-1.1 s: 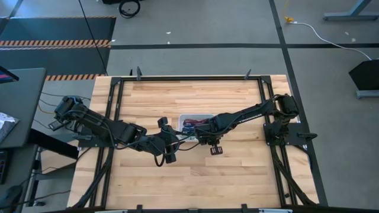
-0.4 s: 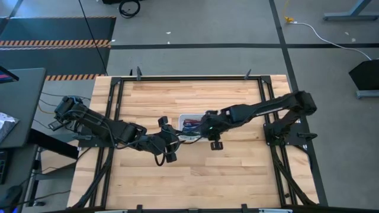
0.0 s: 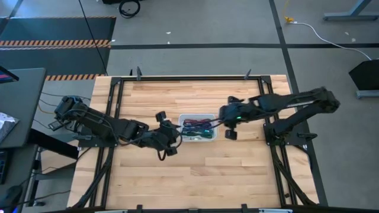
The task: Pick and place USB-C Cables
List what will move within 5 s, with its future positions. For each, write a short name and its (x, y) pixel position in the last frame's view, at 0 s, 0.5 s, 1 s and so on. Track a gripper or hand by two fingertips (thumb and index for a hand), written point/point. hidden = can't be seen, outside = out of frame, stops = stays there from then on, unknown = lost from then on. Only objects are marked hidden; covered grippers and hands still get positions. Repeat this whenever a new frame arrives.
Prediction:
robot's left gripper: (181, 127)/(183, 133) (186, 126)/(186, 126) (192, 125)/(192, 125) (195, 118)/(195, 118) (160, 119)/(160, 119) (148, 119)/(148, 119) (146, 120)/(146, 120) (147, 121)/(147, 121) (148, 123)/(148, 123) stops
robot's right gripper: (218, 123)/(219, 120) (235, 124)/(235, 124) (238, 128)/(238, 128) (243, 130)/(243, 130) (245, 125)/(245, 125) (247, 132)/(247, 132) (245, 132)/(245, 132) (237, 130)/(237, 130) (234, 120)/(234, 120) stops

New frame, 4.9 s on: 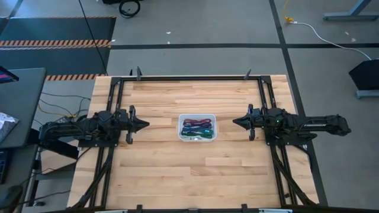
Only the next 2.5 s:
human hand: outside outside outside (1, 211)/(13, 199) (1, 207)/(5, 195) (1, 209)/(1, 198)

